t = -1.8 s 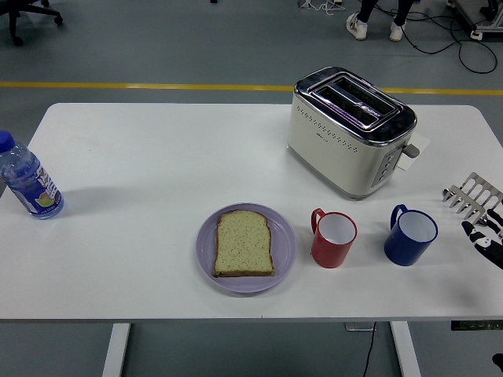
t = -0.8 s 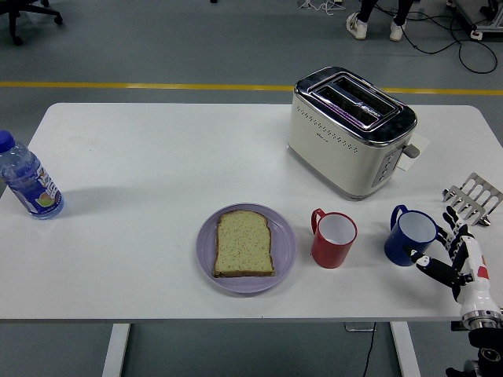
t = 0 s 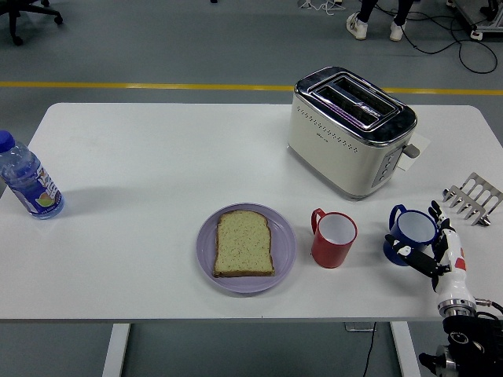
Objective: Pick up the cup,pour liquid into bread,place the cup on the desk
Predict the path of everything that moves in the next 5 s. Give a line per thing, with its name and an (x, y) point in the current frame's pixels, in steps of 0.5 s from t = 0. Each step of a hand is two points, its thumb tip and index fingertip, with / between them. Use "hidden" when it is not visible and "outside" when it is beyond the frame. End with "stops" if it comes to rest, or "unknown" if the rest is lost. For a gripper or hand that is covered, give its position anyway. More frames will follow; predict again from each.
blue mug: (409, 236) (409, 236) (409, 236) (410, 236) (412, 235) (416, 233) (422, 228) (422, 211) (411, 182) (383, 167) (337, 150)
five-fingered robot hand: (387, 236)/(433, 202) (385, 234)/(435, 204) (383, 235)/(431, 207) (383, 234)/(431, 209) (389, 231)/(436, 209) (397, 226)/(440, 215) (406, 218)/(448, 215) (404, 202)/(450, 196) (389, 177)/(440, 166) (356, 168)/(408, 142) (313, 167)/(350, 123)

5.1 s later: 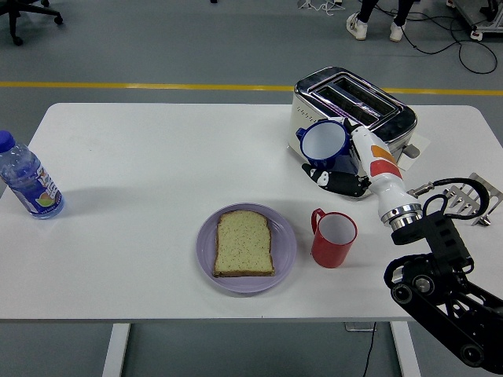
blue mug: (328, 147) (310, 156) (299, 172) (287, 185) (286, 181) (314, 148) (359, 139) (417, 150) (436, 177) (430, 202) (424, 221)
five-fingered robot hand: (304, 167)/(337, 119) (298, 180)/(302, 131) (293, 194)/(280, 151) (286, 205)/(266, 166) (282, 200)/(264, 161) (297, 166)/(309, 122) (331, 146)/(375, 109) (390, 149)/(444, 127) (410, 175)/(465, 158) (406, 200)/(458, 187) (400, 217)/(450, 205)

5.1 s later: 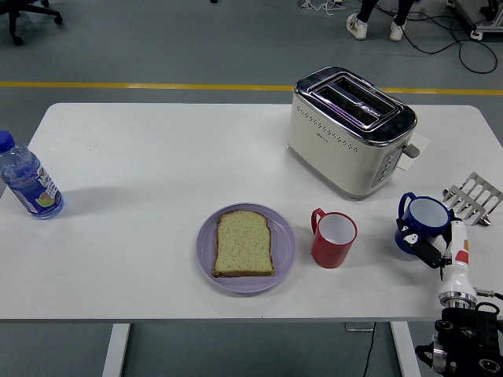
blue mug: (423, 225) (419, 229) (417, 231) (417, 234) (417, 235) (418, 233) stops
five-fingered robot hand: (398, 220)/(449, 208) (396, 223)/(445, 211) (394, 226)/(430, 199) (394, 230)/(438, 199) (393, 232)/(438, 199) (392, 231)/(438, 197) (391, 233)/(436, 196) (390, 234)/(435, 193) (389, 227)/(438, 181) (407, 191)/(467, 146) (475, 170)/(490, 129)

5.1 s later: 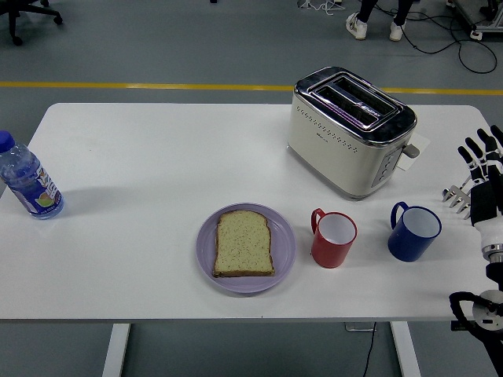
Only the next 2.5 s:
five-fingered robot hand: (491, 167)/(494, 126) (501, 192)/(501, 150) (501, 203)/(494, 161) (501, 209)/(497, 168) (501, 215)/(501, 177) (501, 214)/(501, 175)

